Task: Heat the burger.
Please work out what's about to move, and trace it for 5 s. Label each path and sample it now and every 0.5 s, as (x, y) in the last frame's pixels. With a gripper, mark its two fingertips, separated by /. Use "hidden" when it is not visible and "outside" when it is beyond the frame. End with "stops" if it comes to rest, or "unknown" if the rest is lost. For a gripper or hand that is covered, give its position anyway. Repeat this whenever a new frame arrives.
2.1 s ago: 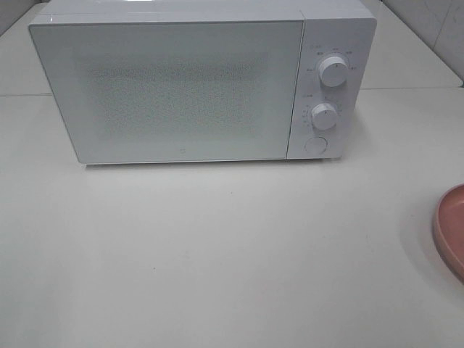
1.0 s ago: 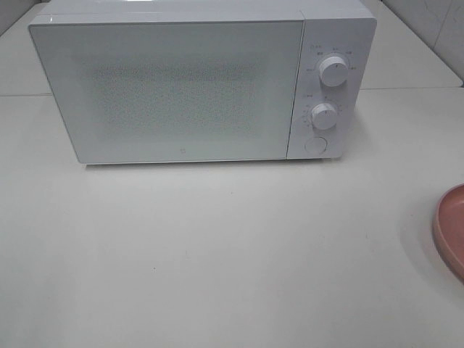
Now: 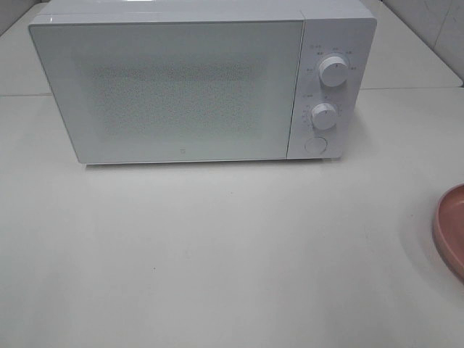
black robot gripper: outside outside outside (389, 101)/(392, 105) (357, 120)/(360, 125) (335, 137)/(338, 141) (359, 142)/(361, 148) (351, 157)/(352, 163) (335, 170)/(337, 176) (327, 157)/(329, 163) (320, 146)/(321, 151)

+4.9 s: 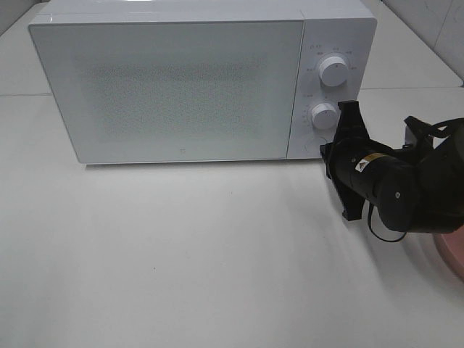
white microwave door: (174, 93) (174, 93) (174, 93) (174, 93) (165, 103) (142, 127) (119, 152) (106, 167) stops
black robot gripper: (322, 146)/(323, 152) (312, 144)/(314, 149) (315, 145)/(317, 149) (314, 143)/(315, 148) (309, 142)/(311, 147) (306, 143)/(307, 148) (303, 144)/(304, 149) (295, 142)/(296, 147) (311, 161)/(317, 164) (343, 191)/(355, 192) (381, 215)/(405, 215)

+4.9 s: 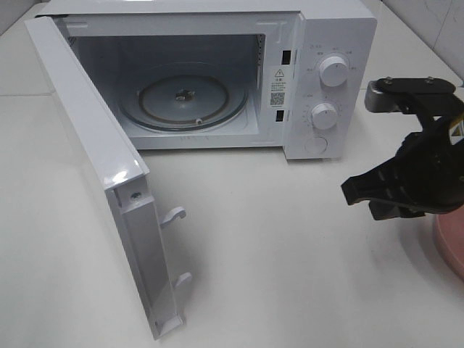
black robot gripper: (373, 212)/(395, 212) (413, 231)/(446, 229) (426, 242)/(460, 236) (420, 250)/(450, 243) (414, 259)/(441, 249) (413, 263)/(435, 255) (433, 252)/(443, 259) (449, 242)/(451, 257) (459, 222)/(461, 233) (458, 220)/(460, 231) (457, 224)/(460, 235)

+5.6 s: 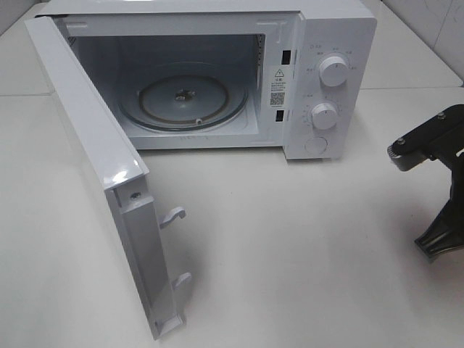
pink plate: hidden (462, 194) (457, 194) (445, 190) (435, 189) (403, 189) (364, 187) (319, 186) (272, 170) (244, 155) (243, 150)
burger: hidden hidden hidden (461, 170) (451, 165) (409, 165) (355, 161) (297, 159) (251, 141) (225, 126) (226, 120)
black robot gripper: (457, 228)/(459, 239) (454, 231)/(456, 242) (446, 232)/(447, 243) (437, 226)/(439, 237) (431, 225)/(433, 236) (412, 224)/(413, 235) (385, 220)/(386, 231) (352, 214)/(352, 225) (318, 194)/(319, 205) (300, 176)/(302, 187) (302, 169)/(304, 180)

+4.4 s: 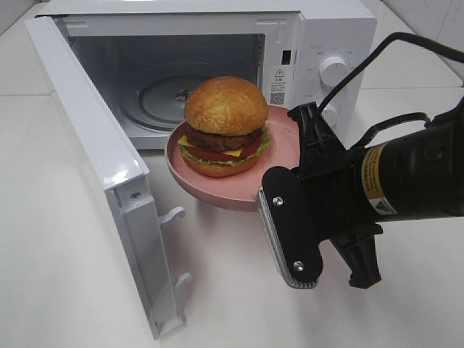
pink plate: (243, 156) (248, 151) (226, 146) (211, 140) (191, 130) (180, 122) (181, 115) (179, 106) (177, 100) stops
burger: (224, 127) (231, 121) (209, 116) (193, 113) (175, 106) (164, 101) (165, 93) (164, 85) (162, 79) stops
black robot gripper: (299, 178)/(300, 189) (306, 170)/(307, 181) (288, 165)/(289, 176) (268, 157)/(269, 168) (240, 144)/(242, 154) (224, 132)/(225, 142) (218, 123)/(220, 132) (210, 114)/(212, 123) (205, 111)/(207, 120) (206, 103)/(208, 128) (228, 100)/(226, 136)

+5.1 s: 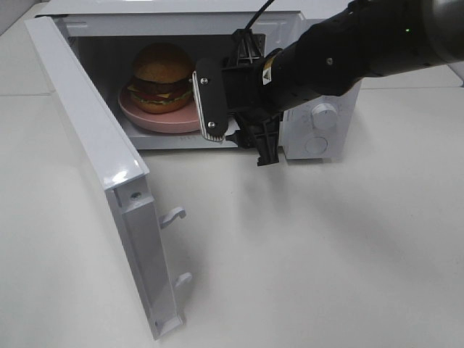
black robot gripper: (233, 100)/(231, 138) (271, 109)/(263, 149) (299, 127)/(278, 159) (371, 155)/(353, 183) (451, 149)/(434, 175) outside outside outside outside outside outside

